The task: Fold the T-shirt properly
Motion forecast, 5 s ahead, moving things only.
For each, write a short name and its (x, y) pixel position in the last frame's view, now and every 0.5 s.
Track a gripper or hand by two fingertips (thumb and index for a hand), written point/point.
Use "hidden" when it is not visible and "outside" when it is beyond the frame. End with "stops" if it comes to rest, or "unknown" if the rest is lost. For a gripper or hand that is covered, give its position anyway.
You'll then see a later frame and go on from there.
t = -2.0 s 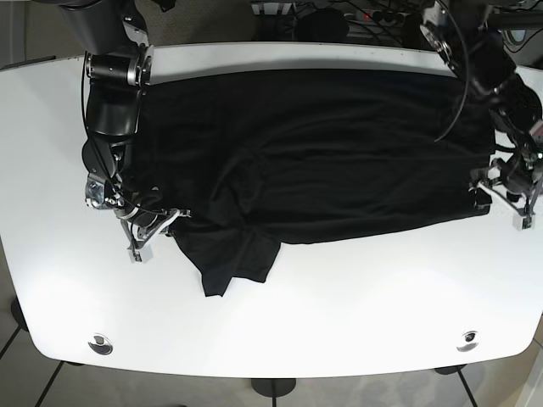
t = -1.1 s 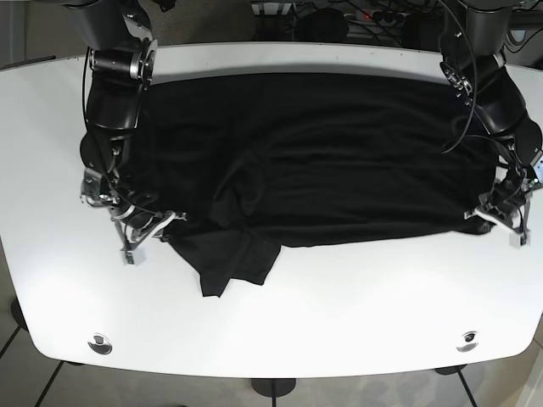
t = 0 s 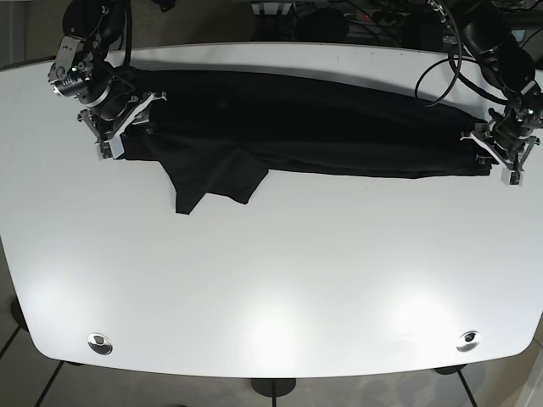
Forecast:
black T-shirt: (293, 129) (293, 129) (294, 127) (298, 124) (300, 125) (302, 135) (305, 153) (307, 153) (288, 155) (276, 156) (278, 156)
robot's left gripper: (493, 168)/(479, 167) (478, 197)/(452, 190) (467, 154)/(451, 150) (466, 152)/(451, 149) (467, 152)/(451, 149) (473, 154)/(458, 152) (524, 162)/(503, 169) (499, 162)/(482, 170) (460, 185)/(456, 184) (351, 185)/(341, 182) (369, 220)/(348, 208)
robot's right gripper: (155, 133)/(134, 136) (176, 189)/(141, 193) (193, 184)/(191, 184) (167, 130)/(166, 130) (167, 140)/(140, 143) (185, 162)/(176, 163) (179, 178)/(170, 179) (180, 174)/(171, 175) (180, 174)/(172, 174) (191, 175)/(182, 176) (175, 190)/(166, 191)

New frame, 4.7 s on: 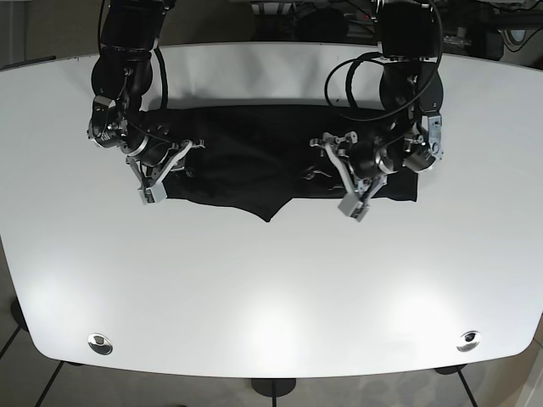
black T-shirt: (277, 156) (278, 156) (278, 157) (250, 167) (231, 174) (241, 174) (241, 174) (239, 174) (232, 177) (228, 181) (228, 181)
robot's left gripper: (323, 191)/(303, 181) (396, 197)/(387, 193) (395, 170)/(394, 170) (354, 171)/(352, 171) (287, 176)/(285, 176) (281, 176)/(279, 176) (290, 185)/(289, 184) (338, 169)/(337, 168) (303, 165)/(301, 164) (288, 163)/(287, 162) (330, 181)/(328, 180)
robot's right gripper: (196, 175)/(187, 177) (137, 186)/(129, 184) (179, 167)/(161, 161) (160, 183)/(158, 182) (214, 199)/(211, 200) (274, 182)/(271, 184) (283, 203)/(253, 215) (278, 156)/(249, 175) (265, 155)/(263, 157) (291, 188)/(289, 189) (249, 222)/(218, 233)

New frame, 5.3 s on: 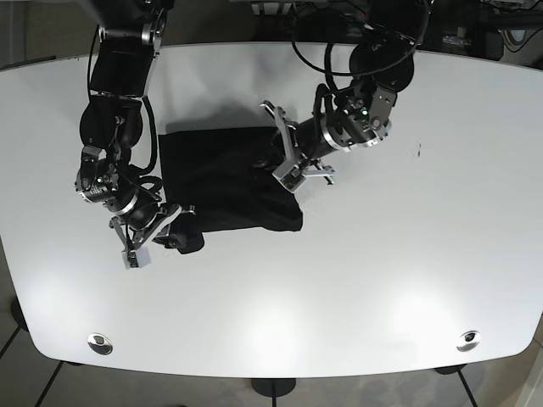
black T-shirt: (228, 181) (233, 181) (247, 194) (260, 207) (265, 212) (322, 220) (443, 192) (523, 167) (518, 179) stops
robot's left gripper: (262, 174)/(260, 173) (300, 177)/(298, 176) (279, 147)/(278, 145) (305, 232)/(303, 231) (316, 277)/(289, 268) (302, 235)/(279, 226) (517, 196)/(497, 190) (516, 220)/(497, 209) (403, 189)/(380, 174) (380, 53)/(360, 50) outside
robot's right gripper: (181, 241)/(177, 242) (186, 226)/(182, 226) (175, 226)/(171, 227) (191, 182)/(187, 184) (217, 176)/(213, 178) (188, 187)/(184, 188) (189, 187)/(185, 189) (189, 180)/(185, 182) (164, 149)/(159, 150) (157, 64)/(152, 64) outside

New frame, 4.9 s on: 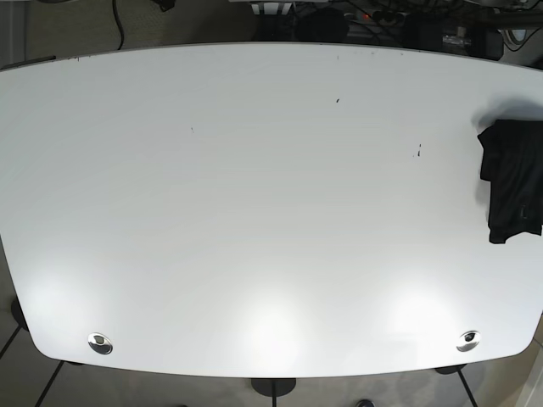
black T-shirt: (518, 179) (518, 179) (518, 179) (518, 179) (518, 179) (518, 179) (518, 179) (518, 179) (518, 179) (503, 256) (496, 341)
human hand: outside outside outside outside outside outside outside outside (505, 241)/(507, 217) (505, 282)/(522, 270) (490, 372)/(504, 365)
robot's left gripper: outside outside (374, 0)/(360, 1) (369, 6)/(354, 7) (370, 6)/(356, 7) (370, 6)/(356, 6) (369, 8)/(355, 8) stops
robot's right gripper: outside (180, 5)/(176, 5) (183, 14)/(179, 14) (183, 19)/(179, 19) (182, 21)/(178, 21) (182, 21)/(178, 21) (182, 23)/(178, 23) (182, 24)/(178, 24) (184, 24)/(180, 24) stops

